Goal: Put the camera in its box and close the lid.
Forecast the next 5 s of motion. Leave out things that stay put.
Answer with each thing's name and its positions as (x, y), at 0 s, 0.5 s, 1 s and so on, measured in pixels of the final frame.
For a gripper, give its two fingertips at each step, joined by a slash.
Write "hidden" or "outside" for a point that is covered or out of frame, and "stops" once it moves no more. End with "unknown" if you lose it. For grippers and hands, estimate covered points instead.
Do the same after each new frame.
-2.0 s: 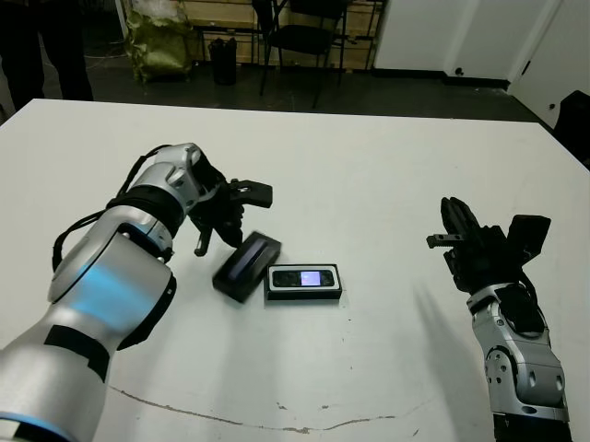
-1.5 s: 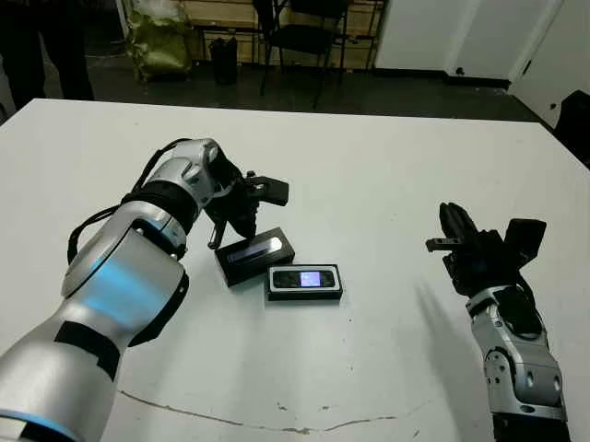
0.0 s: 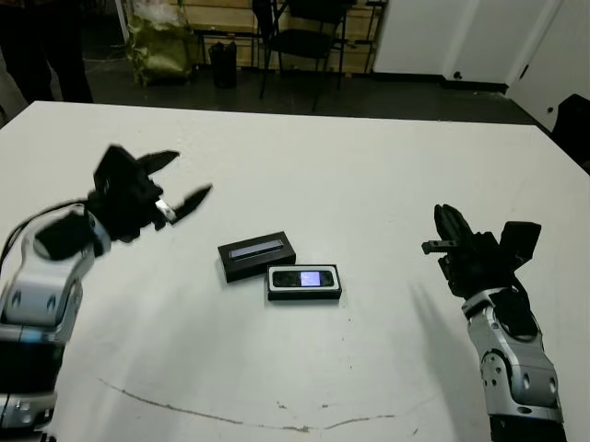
left gripper: (212, 185)/(180, 153) (231, 239)/(198, 185) (218, 262)/(195, 211) (227, 269)/(212, 224) (236, 275)/(221, 230) (235, 281)/(219, 234) (231, 280)/(212, 239) (234, 278)/(215, 238) (239, 278)/(220, 238) (244, 278)/(226, 238) (249, 277)/(231, 237)

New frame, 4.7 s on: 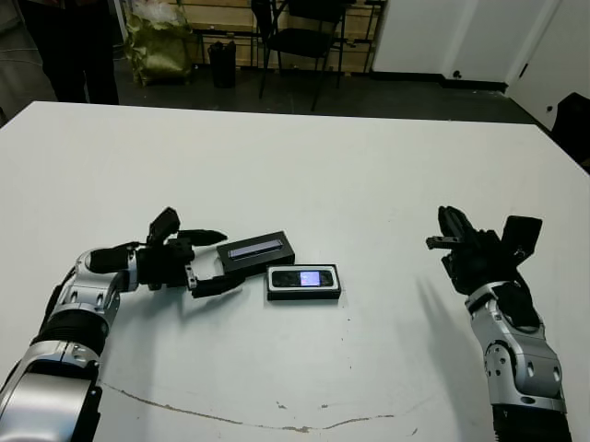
black box lid: (256, 257) (256, 257) (257, 250) (257, 241) (252, 231) (258, 217) (284, 231) (293, 250) (294, 264) (290, 270) (296, 269)
left gripper: (246, 278)/(228, 238) (251, 276)/(233, 236) (253, 269)/(238, 235) (251, 260)/(241, 236) (245, 250)/(235, 227) (243, 236)/(237, 208) (263, 249)/(258, 216) (272, 266)/(267, 232) (274, 280)/(270, 245) (273, 286)/(267, 250) (277, 285)/(272, 249)
right gripper: (441, 207)/(449, 206) (441, 205)/(449, 204) (441, 203)/(449, 202) (441, 203)/(449, 202) (440, 205)/(449, 204) (431, 207)/(439, 206) (426, 212)/(435, 211) (428, 214)/(436, 214) stops

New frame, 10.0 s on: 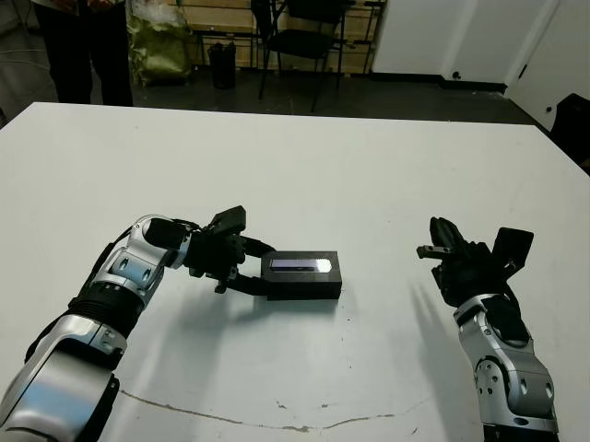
left gripper: (279, 290)/(277, 251) (281, 290)/(277, 251) (280, 295)/(275, 258) (280, 298)/(274, 262) (283, 298)/(277, 262) (285, 298)/(280, 262) (289, 300)/(286, 259) (295, 296)/(291, 251) (302, 282)/(293, 234) (311, 259)/(295, 213) (276, 204)/(252, 191)
right gripper: (432, 218)/(441, 217) (431, 219)/(439, 219) (430, 219)/(438, 219) (429, 219)/(438, 219) (429, 220)/(437, 220) (429, 220)/(437, 220) (428, 222)/(436, 222) (427, 224)/(436, 224) (426, 226)/(434, 226) (425, 227)/(433, 227) (382, 209)/(388, 206)

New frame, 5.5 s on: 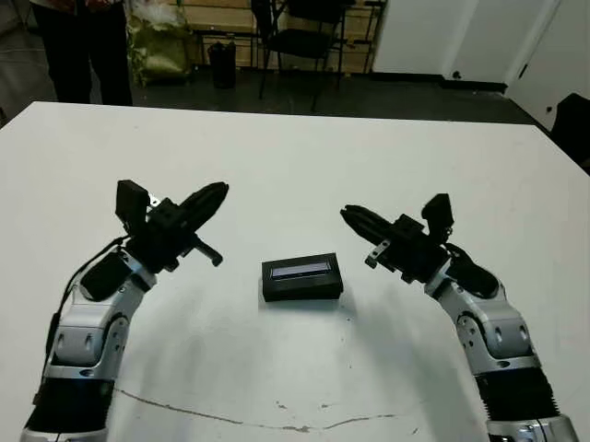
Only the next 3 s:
left gripper: (229, 186)/(224, 182) (227, 183)/(223, 180) (229, 182)/(224, 180) (229, 181)/(224, 178) (213, 179)/(208, 177) (189, 177)/(183, 176) (175, 176)/(169, 175)
right gripper: (340, 211)/(346, 205) (324, 239)/(329, 232) (319, 255)/(322, 249) (341, 270)/(343, 263) (374, 259)/(379, 254) (407, 230)/(413, 227) (426, 212)/(434, 211)

